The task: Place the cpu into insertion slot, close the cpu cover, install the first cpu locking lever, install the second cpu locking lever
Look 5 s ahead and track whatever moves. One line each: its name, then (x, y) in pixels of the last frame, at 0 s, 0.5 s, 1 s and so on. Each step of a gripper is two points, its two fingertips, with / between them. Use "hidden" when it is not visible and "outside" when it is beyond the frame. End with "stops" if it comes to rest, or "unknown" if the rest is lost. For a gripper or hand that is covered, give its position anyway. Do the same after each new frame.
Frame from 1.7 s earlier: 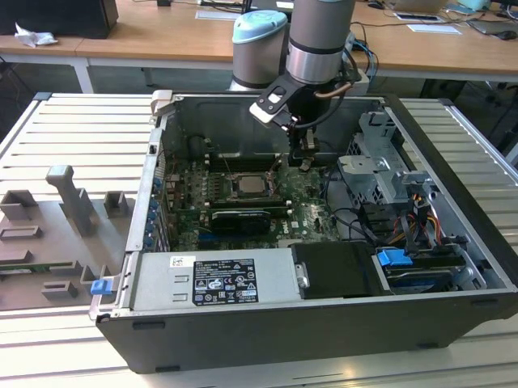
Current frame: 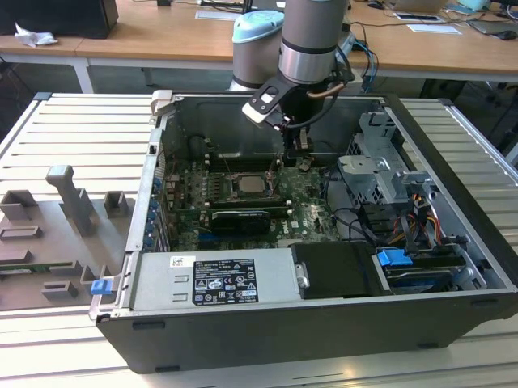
metal cpu socket cover: (274, 174) (273, 174) (273, 173) (272, 173) (272, 173) (272, 173) (271, 173) (271, 173) (270, 173) (263, 177) (253, 183)

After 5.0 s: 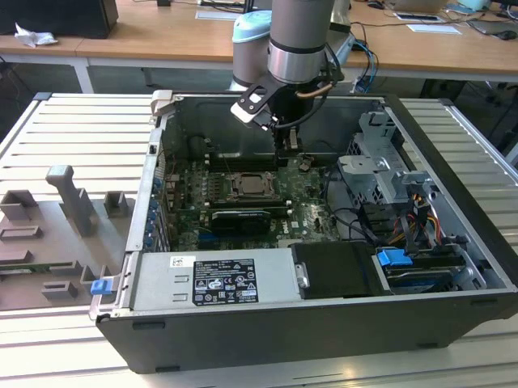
gripper: (281, 168)/(281, 167) (277, 171)/(277, 170) (272, 175)/(271, 175) (266, 177)/(266, 177) (265, 178)/(264, 178) (262, 179)/(262, 179) (258, 180)/(258, 179) (254, 181)/(254, 181) (251, 183)/(251, 183) (246, 185)/(246, 185) (246, 187)/(246, 187)

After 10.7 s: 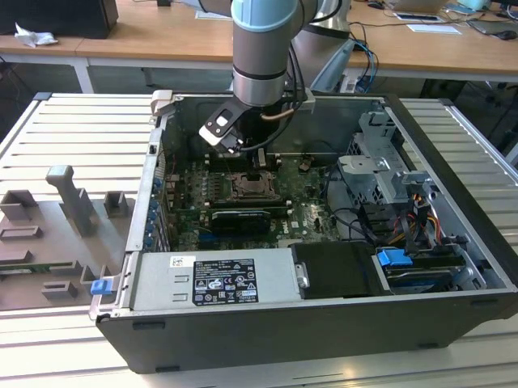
gripper: (254, 182)/(254, 182) (254, 181)/(254, 181) (254, 181)/(254, 180) (254, 180)/(254, 180) (254, 179)/(254, 179) (254, 179)/(254, 179) (254, 176)/(254, 176) (255, 174)/(254, 174) stops

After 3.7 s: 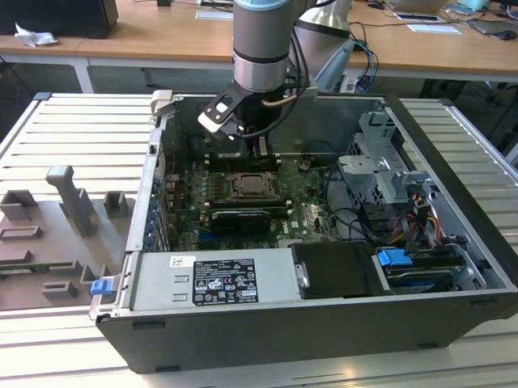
gripper: (255, 173)/(254, 173) (255, 172)/(255, 172) (255, 171)/(255, 170) (255, 169)/(255, 169) (255, 166)/(255, 165) (256, 162)/(255, 162) (256, 158)/(256, 157) stops

